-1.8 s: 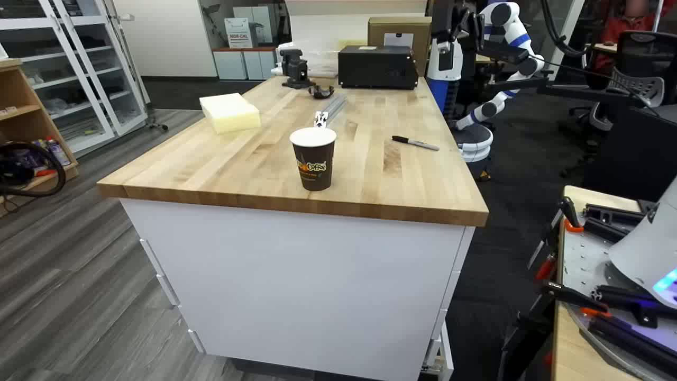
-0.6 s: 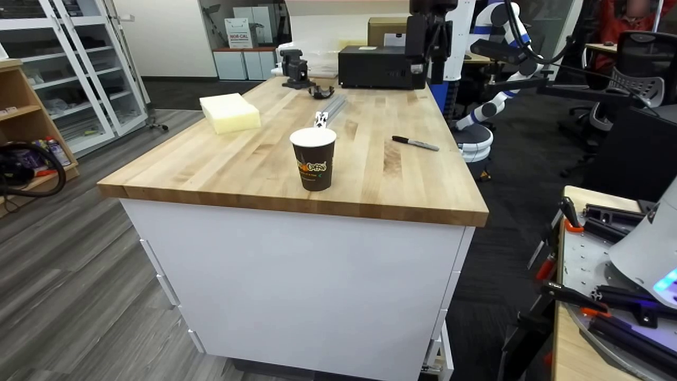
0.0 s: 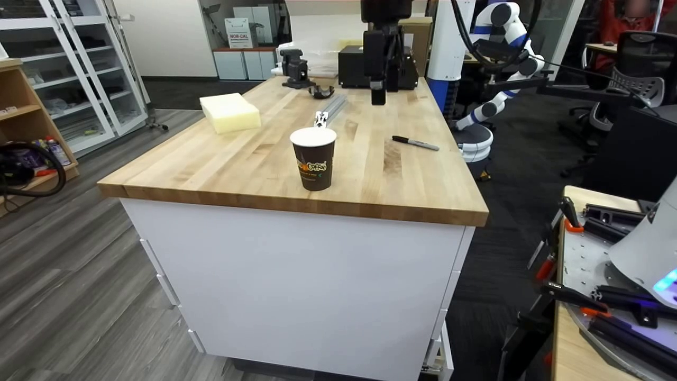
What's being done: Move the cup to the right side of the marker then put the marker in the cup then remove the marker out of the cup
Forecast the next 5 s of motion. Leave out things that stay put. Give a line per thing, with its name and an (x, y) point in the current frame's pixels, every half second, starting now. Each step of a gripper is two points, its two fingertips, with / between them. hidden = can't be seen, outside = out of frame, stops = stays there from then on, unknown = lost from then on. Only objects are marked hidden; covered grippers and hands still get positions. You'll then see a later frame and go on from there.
dark paper cup: (314, 159) (314, 159) (314, 159) (314, 159) (314, 159) (313, 157) (313, 155) (320, 150) (335, 139) (350, 129) (366, 116)
gripper: (391, 92)/(379, 104) (372, 106)/(358, 119) (350, 114)/(333, 127) (338, 111)/(321, 122) (331, 119)/(316, 130) (326, 128)/(319, 133) (321, 130)/(320, 131) (326, 126)/(325, 127) (343, 111)/(343, 111) (357, 102)/(356, 102) (373, 95)/(373, 95)

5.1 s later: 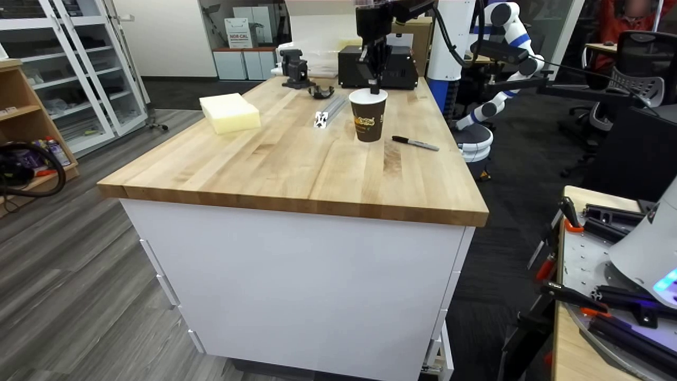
dark paper cup: (368, 114) (385, 107) (392, 109) (402, 108) (403, 112) stops
gripper: (376, 93)/(375, 93) (393, 87)/(393, 87) (402, 89)/(401, 90) (412, 89)/(412, 89) (414, 94)/(410, 96) (418, 82)/(404, 89) (407, 69)/(387, 78) (417, 97)/(399, 108) (427, 113)/(411, 125) (424, 118)/(410, 132) (426, 118)/(412, 133)

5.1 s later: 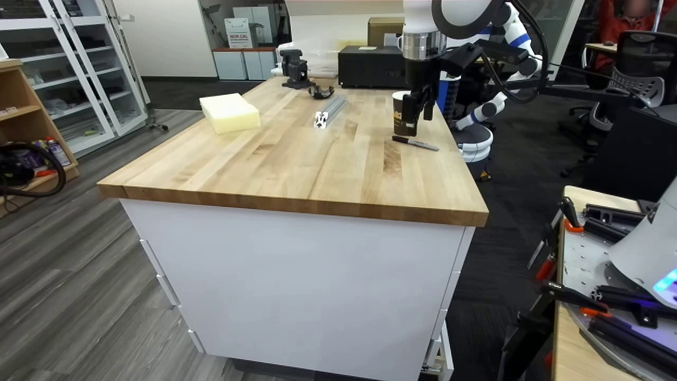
grey marker with black cap: (415, 143) (413, 144) (412, 145) (411, 145) (420, 134) (423, 117) (420, 108) (416, 103) (424, 95) (432, 87) (437, 84)
gripper: (426, 120)/(412, 135) (424, 133)/(409, 147) (418, 143)/(409, 152) (413, 146)/(411, 148) (421, 139)/(419, 141) (425, 117)/(424, 119) (420, 110)/(418, 112) (418, 104)/(416, 105) (421, 89)/(419, 90) (433, 88)/(431, 90) (438, 85)/(435, 87)

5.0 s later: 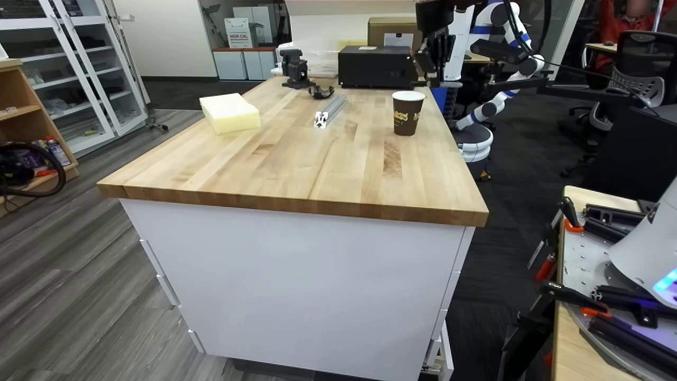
grey marker with black cap: (437, 84) (434, 87) (430, 85) (426, 83) (424, 86) (411, 107) stops
gripper: (438, 85)/(435, 87) (437, 88)/(435, 90) (431, 87)/(429, 89) (428, 82)/(425, 84) (427, 85)/(425, 87) (426, 82)/(419, 87) (412, 65)/(396, 75) (408, 59)/(391, 69) (427, 61)/(409, 71) (435, 66)/(417, 75) (429, 76)/(412, 87)

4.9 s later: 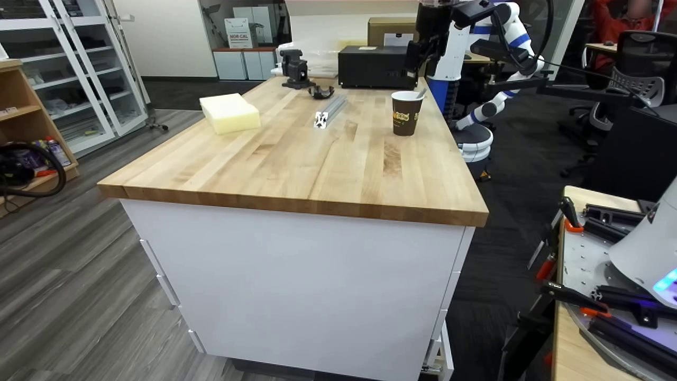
grey marker with black cap: (410, 108) (410, 108) (410, 108) (410, 108) (411, 108) (411, 108) (410, 107) (408, 103) (405, 91) (401, 62) (374, 66)
gripper: (429, 75)/(412, 86) (431, 81)/(413, 93) (436, 87)/(421, 96) (436, 91)/(422, 99) (434, 91)/(422, 97) (430, 90)/(420, 95) (422, 92)/(419, 93) (419, 88)/(417, 89) (419, 74)/(416, 75) (418, 39)/(416, 40) (389, 42)/(387, 43)

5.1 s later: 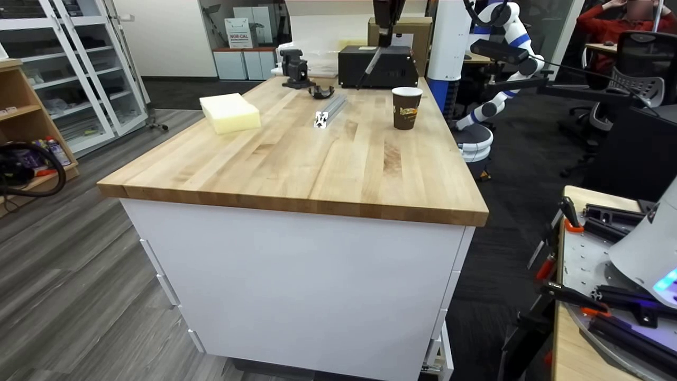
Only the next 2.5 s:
grey marker with black cap: (369, 68) (354, 87) (347, 116) (375, 169) (378, 177) (378, 177)
gripper: (385, 44)/(384, 46) (369, 61)/(368, 63) (361, 91)/(361, 93) (355, 118)/(354, 123) (364, 119)/(360, 133) (367, 114)/(361, 131)

